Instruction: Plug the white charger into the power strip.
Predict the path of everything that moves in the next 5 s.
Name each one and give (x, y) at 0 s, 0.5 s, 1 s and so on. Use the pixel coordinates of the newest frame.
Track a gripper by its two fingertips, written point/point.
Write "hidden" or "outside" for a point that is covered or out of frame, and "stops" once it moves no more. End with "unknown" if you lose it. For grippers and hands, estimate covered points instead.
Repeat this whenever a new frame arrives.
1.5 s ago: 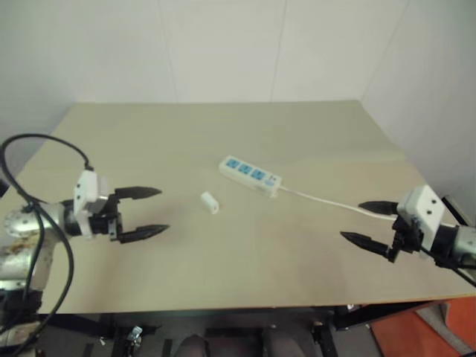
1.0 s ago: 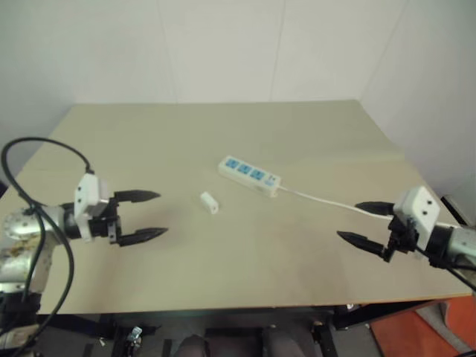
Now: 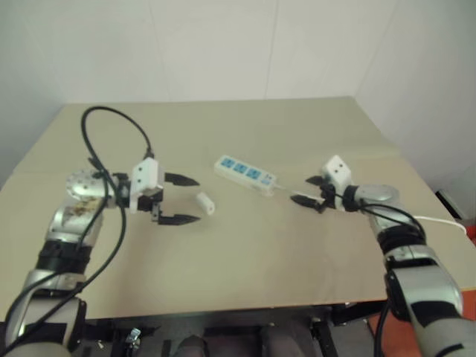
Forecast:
white power strip with blue sockets: (245, 176) (247, 177) (248, 178) (263, 193) (263, 193) (263, 193) (263, 193) (263, 192) (259, 191) (285, 204) (292, 244)
left gripper: (200, 184)/(201, 219) (202, 186)/(203, 220) (204, 187)/(205, 221) (199, 188)/(200, 222) (192, 187)/(195, 219) (184, 193)/(187, 226) (182, 195)/(186, 227) (183, 195)/(188, 227) (183, 196)/(188, 228) (183, 173)/(186, 206) (176, 162)/(174, 196)
right gripper: (305, 180)/(289, 197) (299, 188)/(289, 198) (293, 196)/(289, 199) (314, 199)/(305, 214) (304, 189)/(286, 208) (294, 193)/(279, 211) (289, 192)/(275, 210) (287, 191)/(274, 209) (286, 191)/(273, 208) (313, 203)/(302, 223) (323, 234)/(319, 260)

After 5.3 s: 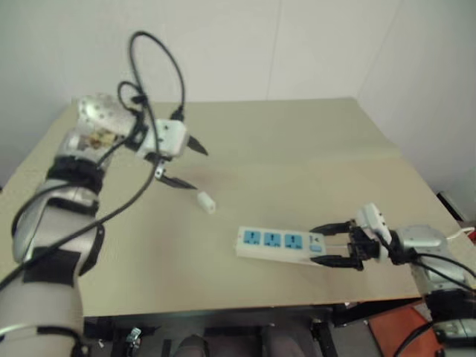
white power strip with blue sockets: (281, 246) (257, 258) (242, 256) (233, 254) (231, 254) (231, 254) (231, 254) (227, 251) (224, 248) stops
white charger: (205, 203) (205, 203) (205, 203) (205, 203) hidden hidden hidden hidden hidden (240, 180) (238, 209)
left gripper: (208, 155)/(198, 188) (224, 177)/(197, 199) (222, 188)/(192, 204) (222, 198)/(190, 210) (222, 202)/(194, 214) (220, 206)/(196, 217) (213, 209)/(201, 216) (227, 186)/(220, 196) (240, 163)/(240, 176) (245, 165)/(249, 178) (242, 193)/(247, 205)
right gripper: (309, 231)/(309, 259) (283, 239)/(289, 267) (268, 236)/(272, 264) (259, 235)/(262, 262) (259, 236)/(261, 263) (259, 237)/(260, 264) (259, 237)/(260, 264) (255, 234)/(256, 262) (251, 232)/(252, 259) stops

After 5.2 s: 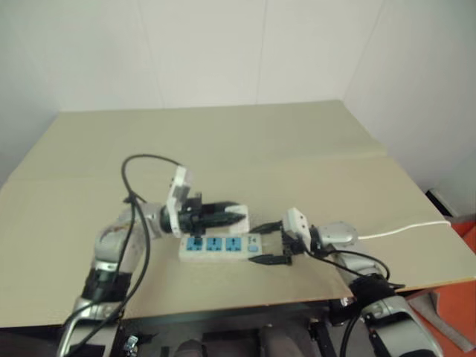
white power strip with blue sockets: (222, 247) (222, 247) (222, 247) (222, 247) (221, 248) (221, 249) (221, 249) (224, 245) (227, 242) stops
white charger: (237, 220) (236, 227) (234, 234) (233, 238) (233, 241) (233, 243) (234, 243) (237, 240) (240, 236) stops
left gripper: (240, 205)/(246, 216) (240, 212)/(244, 225) (239, 220)/(242, 233) (239, 225)/(241, 239) (239, 229)/(240, 242) (239, 232)/(240, 246) (233, 234)/(234, 249) (207, 231)/(206, 254) (180, 228)/(178, 258) (160, 228)/(157, 263) (160, 227)/(159, 261)
right gripper: (248, 232)/(248, 259) (249, 232)/(248, 259) (250, 232)/(248, 259) (250, 232)/(248, 259) (249, 233)/(247, 260) (248, 234)/(247, 261) (252, 234)/(250, 261) (272, 230)/(271, 260) (293, 226)/(292, 259) (315, 225)/(316, 261) (326, 229)/(325, 265)

